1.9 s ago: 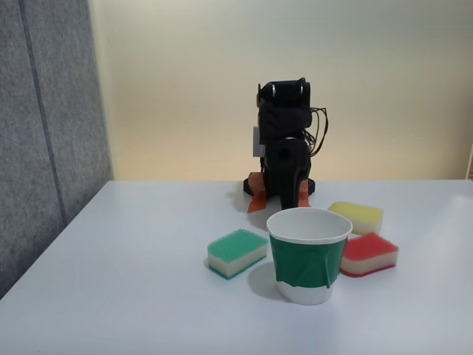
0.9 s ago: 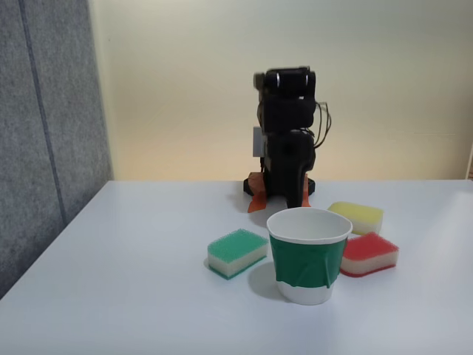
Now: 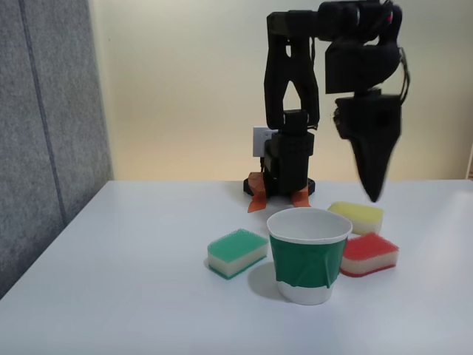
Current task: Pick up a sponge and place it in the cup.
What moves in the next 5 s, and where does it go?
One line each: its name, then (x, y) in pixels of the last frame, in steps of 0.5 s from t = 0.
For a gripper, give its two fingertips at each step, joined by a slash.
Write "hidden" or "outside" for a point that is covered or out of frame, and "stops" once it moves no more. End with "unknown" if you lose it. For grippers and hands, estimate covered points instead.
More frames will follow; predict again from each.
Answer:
red and white sponge: (366, 254) (366, 254) (366, 254) (366, 254) (366, 254) (366, 254) (377, 265) (382, 249) (378, 194) (337, 159) (310, 154)
black robot gripper: (375, 202)/(372, 200) (379, 215)/(374, 213) (384, 228)/(376, 225) (387, 234)/(356, 229) (409, 247)/(344, 232) (405, 270)/(351, 243) (401, 274)/(372, 254) (397, 253)/(383, 240) (393, 197)/(380, 186) (356, 162)/(337, 153) (330, 156)/(310, 149)

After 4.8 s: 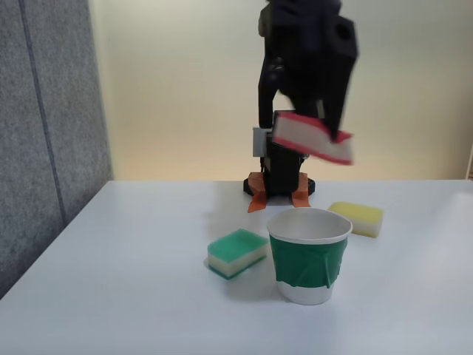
red and white sponge: (313, 138) (307, 177) (306, 208) (310, 234) stops
black robot gripper: (333, 141)/(312, 134) (325, 179)/(306, 172) (316, 183)/(302, 176) (307, 164)/(299, 158) (294, 168)/(292, 164) (299, 194)/(297, 191) (297, 217)/(295, 214) (291, 218)/(290, 216) stops

